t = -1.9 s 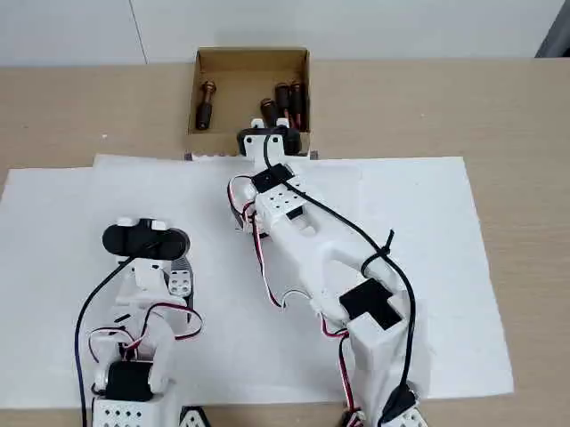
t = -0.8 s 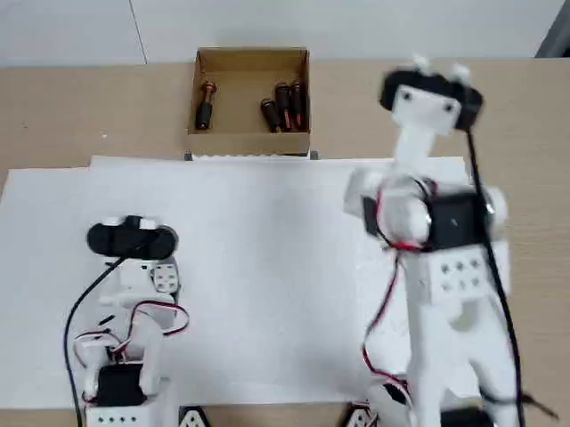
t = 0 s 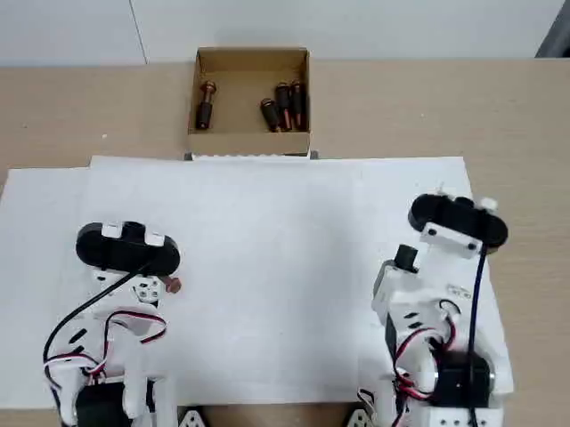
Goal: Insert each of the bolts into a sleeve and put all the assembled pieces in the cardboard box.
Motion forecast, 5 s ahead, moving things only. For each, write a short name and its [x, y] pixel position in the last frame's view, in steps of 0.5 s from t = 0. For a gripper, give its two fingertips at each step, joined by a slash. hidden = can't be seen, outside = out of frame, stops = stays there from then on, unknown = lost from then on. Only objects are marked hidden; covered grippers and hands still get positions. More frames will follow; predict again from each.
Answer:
left gripper: [136, 246]/[145, 246] [127, 222]/[136, 223] [129, 245]/[138, 251] [137, 272]/[142, 285] [140, 280]/[144, 301] [143, 282]/[148, 310] [147, 284]/[151, 319] [150, 286]/[154, 325] [159, 259]/[162, 290] stops

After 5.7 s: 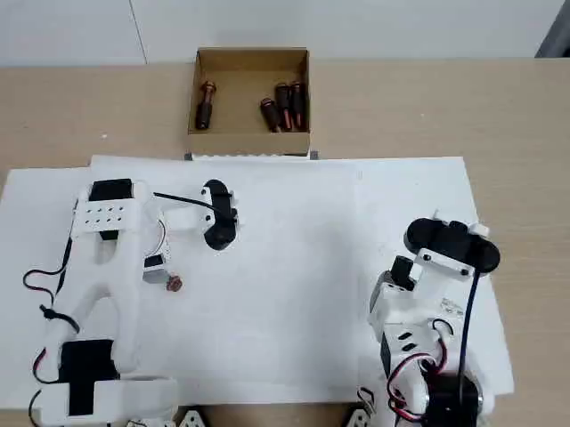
copper-colored bolt: [163, 278] [164, 279] [168, 274] [173, 263] [194, 231] [219, 195] hidden hidden [164, 231] [187, 230] [207, 231]
black cylindrical sleeve: [402, 271] [402, 271] [402, 271] [402, 271] [407, 269] [411, 265] [400, 259] [388, 255] [335, 250] [270, 284] [262, 283]
left gripper: [155, 259]/[157, 284] [159, 270]/[159, 288] [163, 269]/[163, 285] [169, 258]/[168, 274] [189, 225]/[191, 240] [209, 186]/[218, 199] [192, 191]/[206, 199] [166, 222]/[181, 225] [154, 226]/[171, 221] [165, 222]/[182, 213] [187, 222]/[205, 213]
right gripper: [387, 272]/[411, 279] [387, 272]/[411, 279] [387, 272]/[411, 279] [387, 272]/[411, 279] [392, 268]/[417, 275] [396, 262]/[423, 268] [386, 260]/[412, 263] [374, 257]/[400, 256] [325, 253]/[348, 247] [263, 293]/[280, 277] [255, 291]/[269, 271]

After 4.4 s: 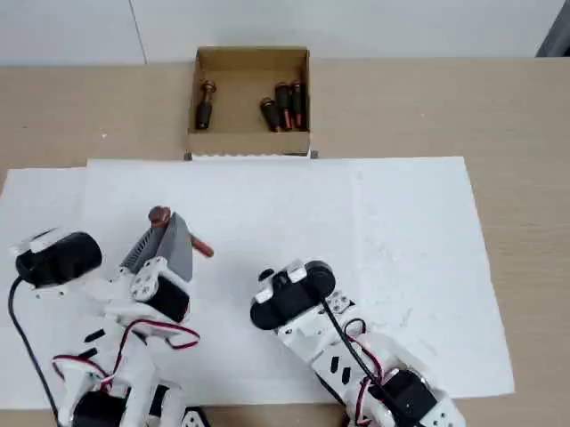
copper-colored bolt: [181, 231] [204, 230] [219, 236] [237, 250] [252, 268] [261, 275] [267, 277] [280, 271] [313, 257] [346, 242] [359, 238]
black cylindrical sleeve: [273, 283] [262, 284] [262, 276] [262, 272] [262, 273] [263, 275] [265, 275] [278, 269] [312, 255] [345, 241] [359, 237]
left gripper: [159, 223]/[175, 213] [184, 221]/[201, 212] [199, 225]/[217, 217] [216, 238]/[235, 231] [231, 255]/[251, 251] [235, 260]/[266, 263] [233, 256]/[281, 265] [222, 251]/[266, 260] [206, 252]/[235, 258] [191, 253]/[205, 255] [183, 254]/[191, 254]
right gripper: [266, 292]/[284, 277] [255, 292]/[270, 273] [254, 285]/[267, 264] [254, 281]/[267, 259] [255, 281]/[267, 260] [255, 282]/[266, 261] [255, 281]/[267, 259] [268, 275]/[282, 255] [301, 259]/[318, 246] [334, 243]/[355, 237] [350, 240]/[372, 237]

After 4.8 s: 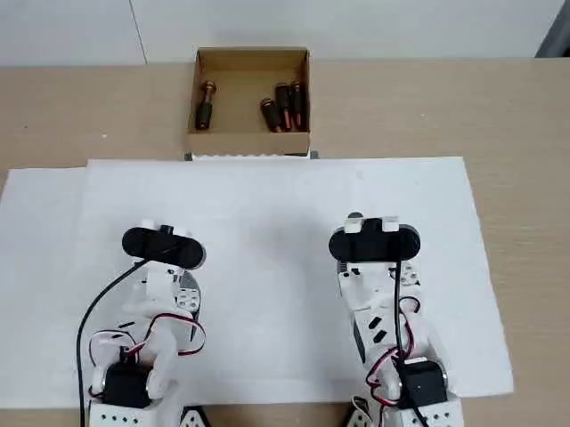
copper-colored bolt: [359, 238] hidden [373, 232] hidden hidden hidden hidden hidden hidden [290, 109] [290, 109]
black cylindrical sleeve: [359, 237] hidden [373, 231] hidden hidden hidden hidden hidden hidden [289, 107] [289, 107]
right gripper: [348, 238]/[370, 234] [352, 240]/[376, 238] [353, 222]/[378, 220] [326, 172]/[346, 169] [299, 122]/[315, 118] [287, 108]/[303, 102] [279, 102]/[295, 96] [276, 101]/[299, 91] [278, 83]/[306, 73] [287, 76]/[319, 66] [312, 108]/[343, 100]

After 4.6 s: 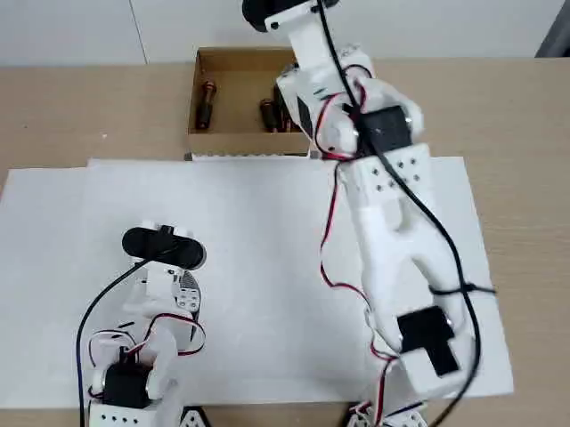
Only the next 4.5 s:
right gripper: [289, 75]/[322, 65] [318, 116]/[348, 109] [346, 158]/[375, 153] [363, 192]/[388, 190] [363, 216]/[381, 214] [363, 240]/[374, 239] [362, 250]/[371, 249] stops

